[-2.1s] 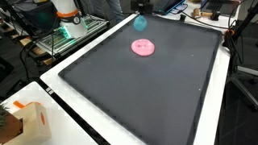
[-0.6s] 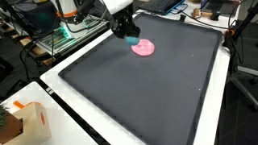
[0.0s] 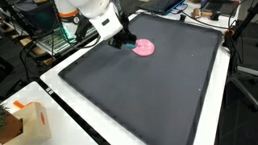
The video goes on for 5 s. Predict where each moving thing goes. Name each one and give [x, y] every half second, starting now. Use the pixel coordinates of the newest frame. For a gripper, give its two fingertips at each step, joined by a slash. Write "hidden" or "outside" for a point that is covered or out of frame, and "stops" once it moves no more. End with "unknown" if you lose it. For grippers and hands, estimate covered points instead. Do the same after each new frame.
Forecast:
teal round-headed scoop: [130, 43] [129, 46] [128, 47] [130, 48] [134, 47] [138, 45] [141, 41] [144, 37] [147, 33] [150, 26] [153, 21]
gripper: [124, 44]/[128, 35] [122, 48]/[125, 38] [119, 50]/[122, 40] [120, 52]/[123, 42] [124, 52]/[127, 41] [130, 51]/[132, 40] [134, 48]/[135, 38] [137, 44]/[138, 34] [139, 40]/[140, 30] [145, 31]/[146, 20] [150, 23]/[153, 13]

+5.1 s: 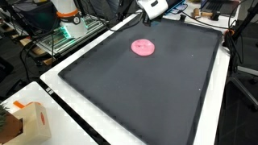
teal round-headed scoop: [154, 21] [152, 23] [152, 26] [151, 29] [150, 32] [148, 35] [145, 38] [141, 38] [138, 39] [136, 42] [135, 44]
gripper: [151, 22]/[154, 12] [153, 19]/[156, 12] [153, 17]/[155, 13] [156, 14]/[157, 15] [155, 15]/[155, 19] [154, 17]/[155, 23] [152, 21]/[153, 28] [149, 22]/[150, 29] [147, 23]/[148, 30] [145, 26]/[146, 33] [143, 29]/[144, 36]

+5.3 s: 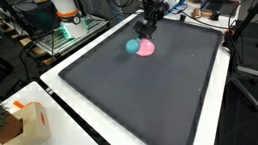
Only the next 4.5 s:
teal round-headed scoop: [133, 46] [136, 48] [138, 51] [139, 52] [138, 50] [139, 44] [142, 35] [144, 26] [145, 17] [146, 10]
gripper: [143, 30]/[145, 37] [145, 33]/[147, 39] [147, 36]/[149, 41] [147, 37]/[149, 41] [147, 36]/[148, 40] [146, 31]/[147, 35] [149, 23]/[151, 24] [150, 12]/[152, 11] [149, 1]/outside outside

